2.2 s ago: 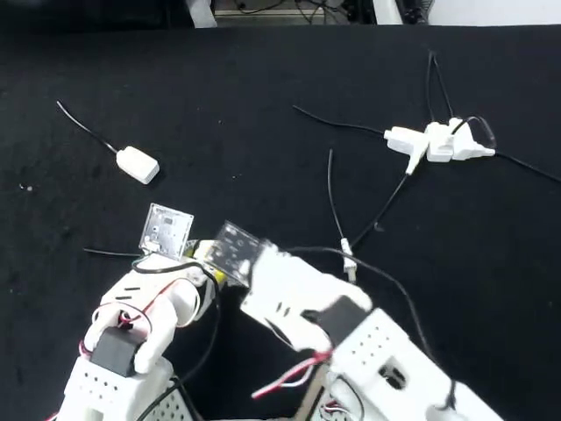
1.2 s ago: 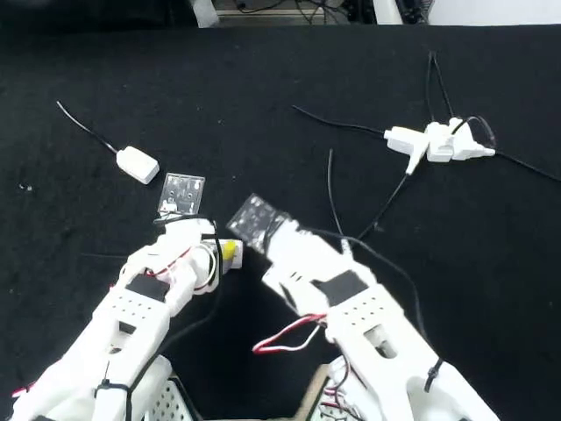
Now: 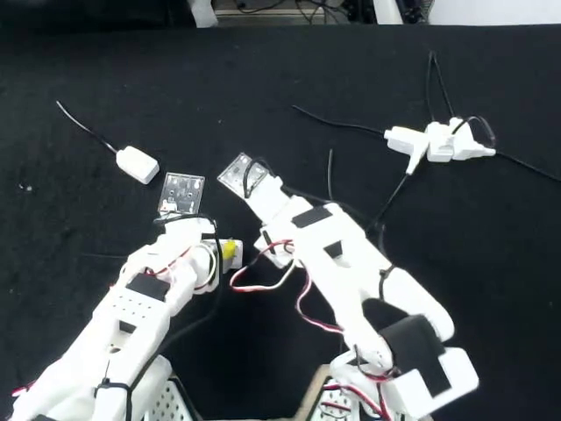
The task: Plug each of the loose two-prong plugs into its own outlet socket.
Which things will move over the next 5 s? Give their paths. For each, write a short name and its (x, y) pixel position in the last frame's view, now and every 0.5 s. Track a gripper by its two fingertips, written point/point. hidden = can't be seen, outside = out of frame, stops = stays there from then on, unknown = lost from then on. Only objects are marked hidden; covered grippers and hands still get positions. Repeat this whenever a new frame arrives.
left gripper: (232, 244)/(218, 239) (232, 244)/(218, 239) (232, 244)/(218, 239) (219, 217)/(187, 210) (209, 228)/(176, 214) (203, 228)/(170, 218) (200, 228)/(167, 218) (203, 231)/(170, 220) (206, 233)/(173, 221) (208, 235)/(175, 223) (209, 236)/(176, 224)
right gripper: (269, 242)/(280, 232) (269, 242)/(280, 232) (267, 235)/(279, 225) (245, 231)/(255, 220) (224, 239)/(234, 228) stops

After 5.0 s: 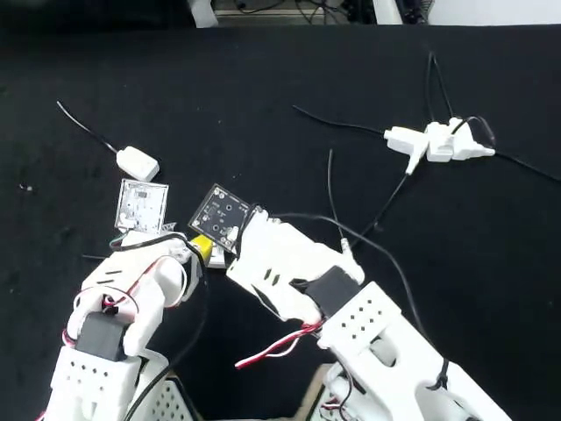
left gripper: (209, 236)/(176, 224) (201, 230)/(171, 210) (213, 240)/(182, 217) (205, 234)/(173, 218) (204, 229)/(169, 220) (194, 216)/(157, 214) (200, 215)/(164, 211) (202, 220)/(166, 216) (205, 224)/(167, 221) stops
right gripper: (227, 242)/(238, 231) (226, 243)/(237, 232) (226, 243)/(237, 232) (226, 242)/(236, 230) (222, 237)/(233, 225) (217, 231)/(228, 220) (211, 222)/(222, 210) (224, 219)/(236, 208) (238, 216)/(249, 206) (246, 214)/(259, 204) (272, 253)/(286, 245)

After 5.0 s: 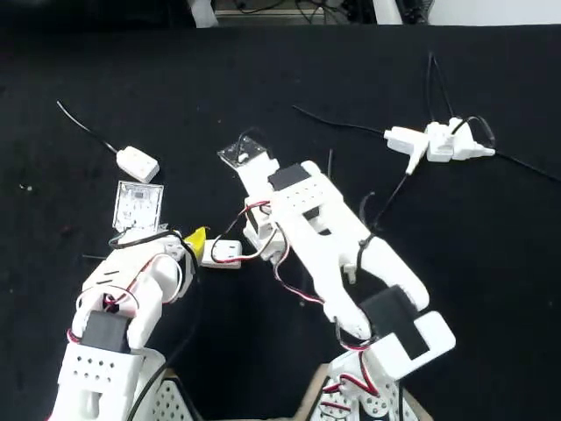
white two-prong plug with black cord: (278, 253) (266, 235) (250, 237) (235, 240) (229, 245) (224, 247) (235, 245) (230, 247) (228, 247) (228, 246) (231, 238)
left gripper: (206, 227)/(168, 225) (193, 224)/(155, 225) (174, 231)/(148, 232) (155, 239)/(140, 240) stops
right gripper: (272, 253)/(286, 245) (259, 236)/(273, 228) (244, 239)/(258, 230) (229, 242)/(242, 233) (223, 246)/(236, 237) (218, 249)/(231, 240) (229, 246)/(242, 237) (224, 248)/(237, 239) (222, 248)/(235, 239) (222, 247)/(235, 238) (225, 240)/(238, 231)

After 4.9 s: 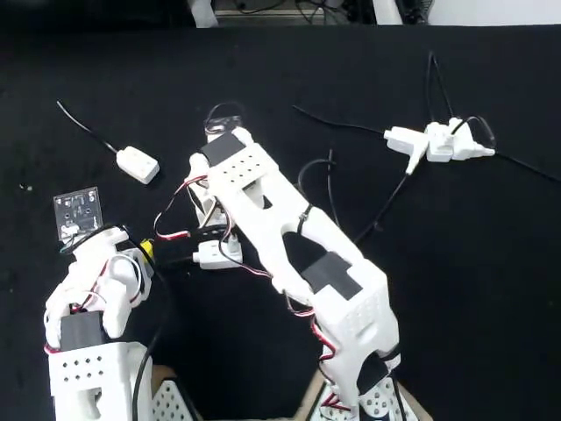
white two-prong plug with black cord: (231, 239) (228, 237) (225, 236) (235, 238) (237, 246) (233, 250) (230, 255) (235, 267) (245, 284) (255, 300) (258, 306)
right gripper: (225, 240)/(238, 232) (222, 239)/(235, 231) (219, 239)/(232, 230) (226, 241)/(239, 232) (229, 249)/(242, 239) (226, 253)/(239, 243) (223, 258)/(236, 247) (222, 265)/(239, 251) (222, 273)/(244, 255) (222, 281)/(250, 259) (244, 305)/(269, 282)

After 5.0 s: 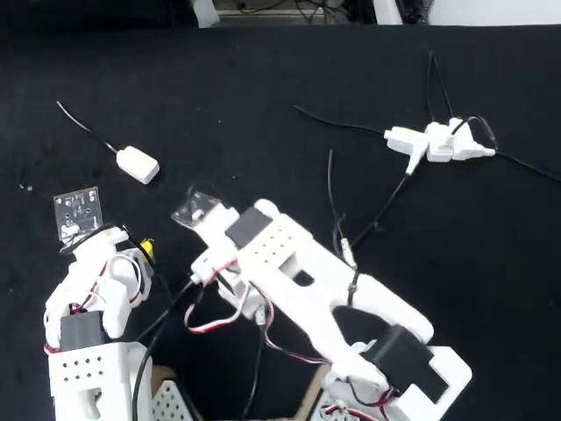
white two-prong plug with black cord: (258, 306) (259, 307) (259, 307) hidden (271, 261) (265, 254) stops
right gripper: (244, 305)/(269, 282) (255, 318)/(277, 297) (252, 311)/(267, 299) (267, 260)/(281, 249) (263, 263)/(277, 253) (258, 257)/(272, 247) (255, 258)/(269, 247) (255, 258)/(269, 248) (257, 260)/(271, 249) (257, 259)/(273, 248) (255, 254)/(276, 240)

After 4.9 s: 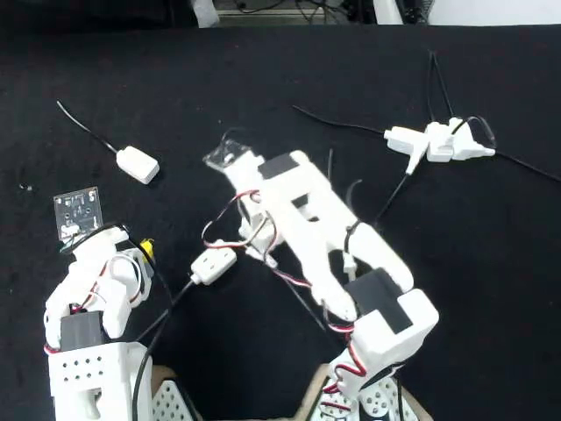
white two-prong plug with black cord: (261, 254) (261, 254) (261, 254) (261, 254) hidden hidden (274, 266) (274, 266) (274, 266) (275, 264) hidden
left gripper: (151, 240)/(139, 242) (151, 240)/(139, 242) (151, 240)/(139, 242) (151, 240)/(139, 242) (151, 240)/(139, 242) (151, 240)/(139, 242) (151, 240)/(139, 242) (151, 240)/(139, 242) (151, 240)/(139, 242) (151, 240)/(139, 242) (147, 227)/(134, 231)
right gripper: (255, 253)/(277, 239) (253, 255)/(274, 241) (246, 261)/(266, 246) (251, 260)/(267, 247) (269, 256)/(283, 246) (267, 261)/(282, 250) (266, 266)/(280, 255) (266, 268)/(280, 257) (265, 268)/(279, 258) (266, 266)/(280, 255) (265, 247)/(279, 237)

